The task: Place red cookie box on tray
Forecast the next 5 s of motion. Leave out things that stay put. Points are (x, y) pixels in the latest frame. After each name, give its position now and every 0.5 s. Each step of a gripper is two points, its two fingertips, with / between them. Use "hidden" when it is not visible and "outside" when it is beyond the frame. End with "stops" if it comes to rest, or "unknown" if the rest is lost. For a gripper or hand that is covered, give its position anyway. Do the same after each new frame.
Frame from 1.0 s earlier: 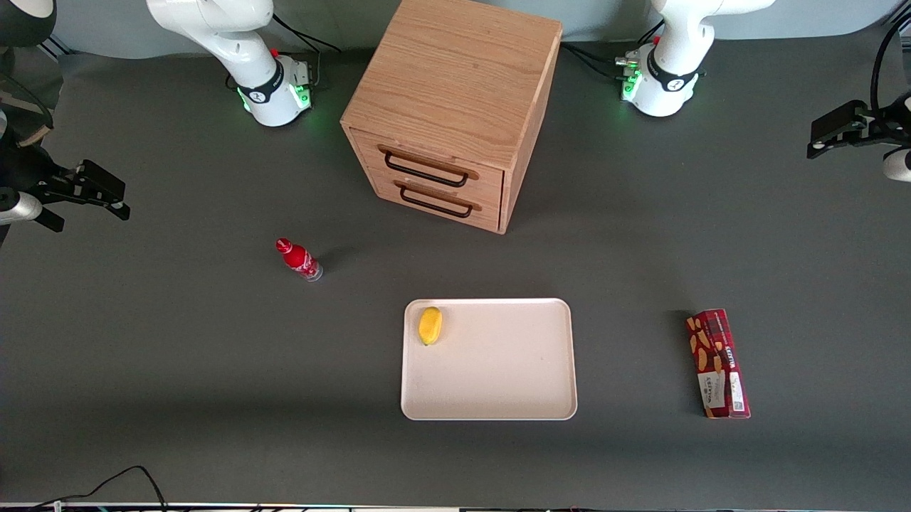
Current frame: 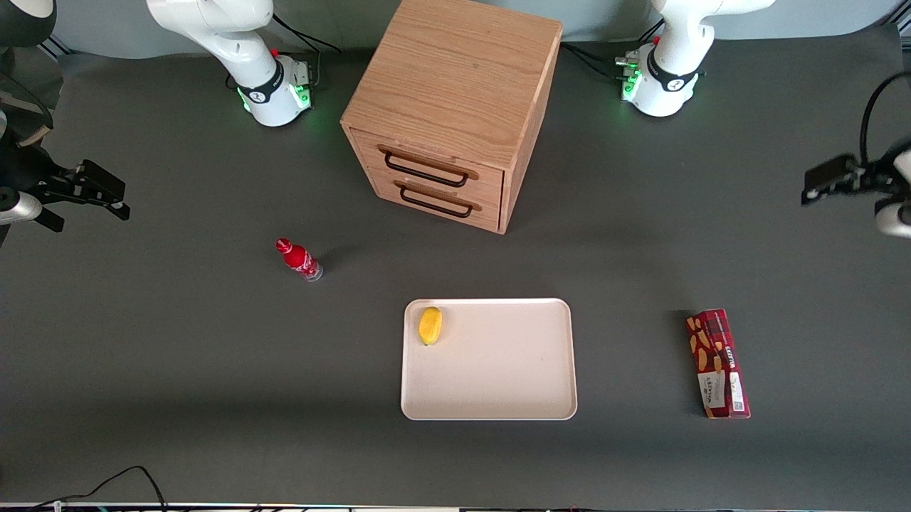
red cookie box: (717, 363) (717, 363) (717, 363) (717, 363) (726, 367) (740, 334) (671, 295) (576, 313) (546, 335) (538, 343) (537, 344)
gripper: (805, 200)/(873, 210) (749, 329)/(804, 338) (716, 370)/(762, 377) (708, 373)/(749, 373) (723, 376)/(732, 376) (758, 360)/(764, 360) (678, 296)/(685, 294) (574, 327)/(581, 326) (543, 347)/(549, 347) (536, 354)/(541, 354) (530, 358)/(554, 358)

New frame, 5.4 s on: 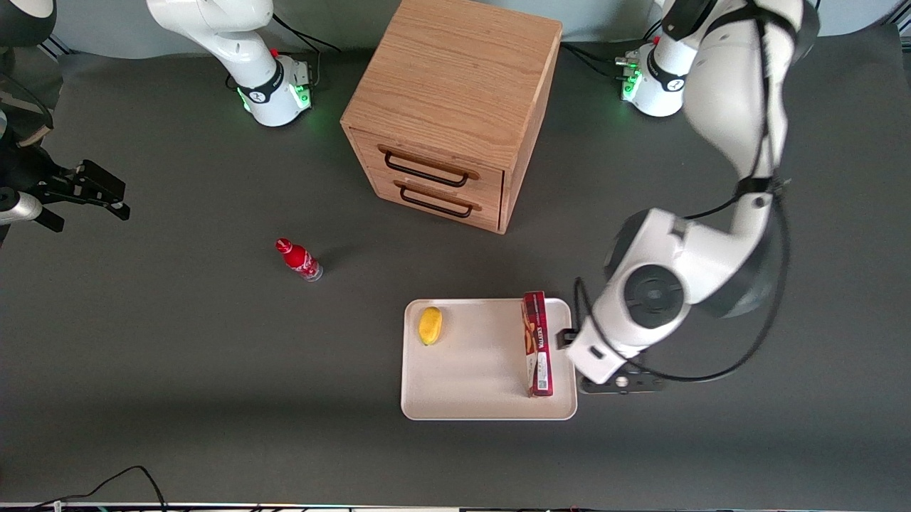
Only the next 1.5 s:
gripper: (568, 347)/(616, 344) (697, 298)/(754, 303) (793, 209)/(862, 217) (822, 168)/(898, 175)

